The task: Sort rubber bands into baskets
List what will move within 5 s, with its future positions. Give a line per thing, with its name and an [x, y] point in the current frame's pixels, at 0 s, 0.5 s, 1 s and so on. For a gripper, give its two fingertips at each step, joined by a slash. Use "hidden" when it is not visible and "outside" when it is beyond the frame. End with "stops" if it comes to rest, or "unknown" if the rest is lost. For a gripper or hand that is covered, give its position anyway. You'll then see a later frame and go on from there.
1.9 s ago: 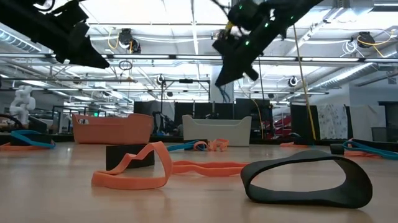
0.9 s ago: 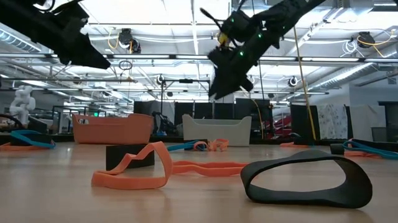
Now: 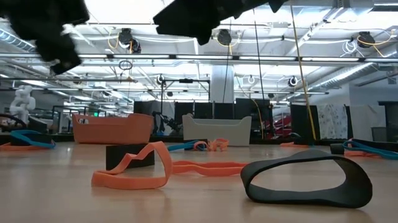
blue rubber band: hidden hidden hidden hidden hidden [36, 113] [71, 89] [106, 65] [157, 81] [201, 100] hidden
robot's left gripper: [67, 66]/[59, 52] outside outside outside outside [79, 61]/[79, 60] [111, 35]/[111, 34] [111, 38]/[110, 35] [114, 73]/[115, 65] [120, 93]/[124, 95] [109, 73]/[114, 71]
robot's right gripper: [156, 24]/[158, 32] [156, 53]/[157, 60] [156, 48]/[157, 55] [156, 42]/[157, 52] [128, 32]/[131, 43] [93, 51]/[102, 62] [91, 46]/[108, 68] [104, 71]/[105, 72] [154, 82]/[154, 82] [209, 110]/[209, 110] [217, 114]/[218, 115]

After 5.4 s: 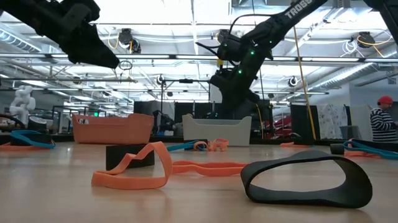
blue rubber band: [372, 150] [372, 150] [372, 150] [372, 150] [373, 150] [374, 150] [375, 150] [375, 150] [373, 148] [338, 128] [259, 84]
robot's left gripper: [117, 67]/[118, 63] [118, 64]/[118, 61] [120, 61]/[118, 56] [119, 63]/[117, 58] [119, 66]/[118, 62] [119, 66]/[118, 61] [116, 71]/[114, 66] [116, 71]/[114, 67] [116, 71]/[114, 67] [116, 71]/[115, 67] [114, 74]/[113, 72]
robot's right gripper: [221, 117]/[224, 117] [253, 94]/[258, 96] [336, 90]/[336, 92] [386, 142]/[388, 140] [388, 154]/[391, 152] [390, 139]/[392, 138] [375, 130]/[380, 130] [374, 150]/[380, 147] [376, 154]/[380, 152] [350, 129]/[350, 129] [254, 84]/[254, 84]

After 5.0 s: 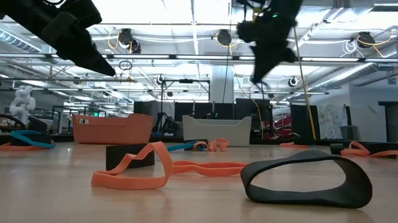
blue rubber band: [259, 84] [224, 101] hidden hidden hidden hidden hidden hidden hidden hidden hidden
blue rubber band: [185, 146] [185, 146] [185, 146] [185, 146] [185, 146] [185, 146] [185, 147] [185, 147] [186, 127] [209, 118] hidden
robot's left gripper: [114, 74]/[113, 72] [115, 74]/[114, 71] [115, 73]/[114, 72] [115, 73]/[114, 72] [115, 73]/[113, 71] [115, 72]/[113, 69] [115, 73]/[113, 70] [115, 73]/[113, 70] [113, 75]/[111, 73] [113, 76]/[111, 74] [109, 81]/[106, 80]
robot's right gripper: [254, 84]/[254, 84] [219, 96]/[219, 96] [219, 111]/[221, 113] [201, 97]/[206, 102] [184, 72]/[188, 78] [169, 129]/[171, 127] [179, 152]/[181, 150] [178, 146]/[178, 146] [182, 119]/[182, 119] [206, 112]/[206, 112] [220, 116]/[220, 116]

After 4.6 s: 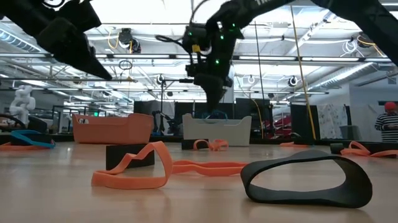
blue rubber band: [303, 144] [303, 144] [303, 144] [303, 144] [303, 144] [303, 144] [303, 144] [303, 143] [297, 115] [297, 113] [309, 143]
orange rubber band: [294, 145] [294, 145] [294, 145] [294, 145] [294, 145] [294, 144] [293, 144] [292, 143] [295, 118] [295, 115] [289, 145]
robot's left gripper: [110, 79]/[108, 78] [108, 82]/[105, 80] [108, 82]/[105, 80] [108, 82]/[103, 80] [115, 71]/[110, 68] [115, 71]/[110, 67] [115, 82]/[110, 80] [118, 81]/[113, 79] [122, 76]/[117, 75] stops
robot's right gripper: [210, 113]/[210, 113] [220, 116]/[220, 116] [220, 117]/[223, 116] [259, 107]/[262, 106] [306, 129]/[309, 127] [310, 141]/[316, 140] [309, 146]/[314, 145] [310, 144]/[310, 144] [296, 102]/[296, 102] [294, 97]/[294, 97] [293, 124]/[299, 122]

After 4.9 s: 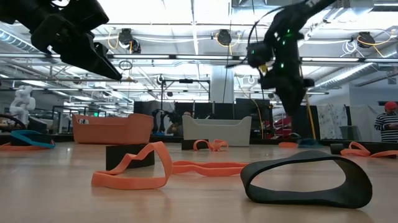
blue rubber band: [309, 143] [310, 145] [310, 146] [310, 146] [311, 144] [315, 132] [259, 89] [211, 105] [215, 111] hidden hidden
robot's left gripper: [121, 78]/[115, 77] [121, 78]/[115, 77] [121, 78]/[116, 76] [121, 78]/[116, 76] [120, 79]/[115, 77] [120, 79]/[115, 77] [121, 79]/[116, 77] [121, 79]/[117, 77] [121, 79]/[116, 77] [117, 75]/[112, 67] [45, 81]/[38, 58]
robot's right gripper: [290, 116]/[295, 115] [311, 138]/[316, 134] [311, 149]/[315, 146] [310, 143]/[312, 141] [313, 153]/[314, 151] [316, 128]/[317, 128] [253, 87]/[253, 87] [206, 96]/[206, 96] [212, 104]/[216, 105] [206, 100]/[212, 103] [187, 62]/[187, 69]

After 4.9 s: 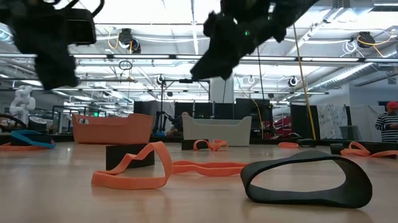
blue rubber band: hidden hidden hidden hidden hidden hidden [109, 22] [118, 23] [132, 28] [148, 46] [163, 78]
robot's left gripper: [71, 86]/[66, 68] outside outside outside outside outside [92, 9]/[92, 9] [125, 17]/[125, 16] [131, 4]/[131, 2] [137, 40]/[134, 31] [119, 47]/[116, 40]
robot's right gripper: [191, 73]/[192, 79] [181, 39]/[180, 47] [183, 42]/[182, 50] [190, 51]/[189, 60] [191, 46]/[189, 56] [189, 37]/[186, 48] outside outside [137, 20]/[136, 21] [141, 34]/[141, 34] [172, 77]/[172, 77]

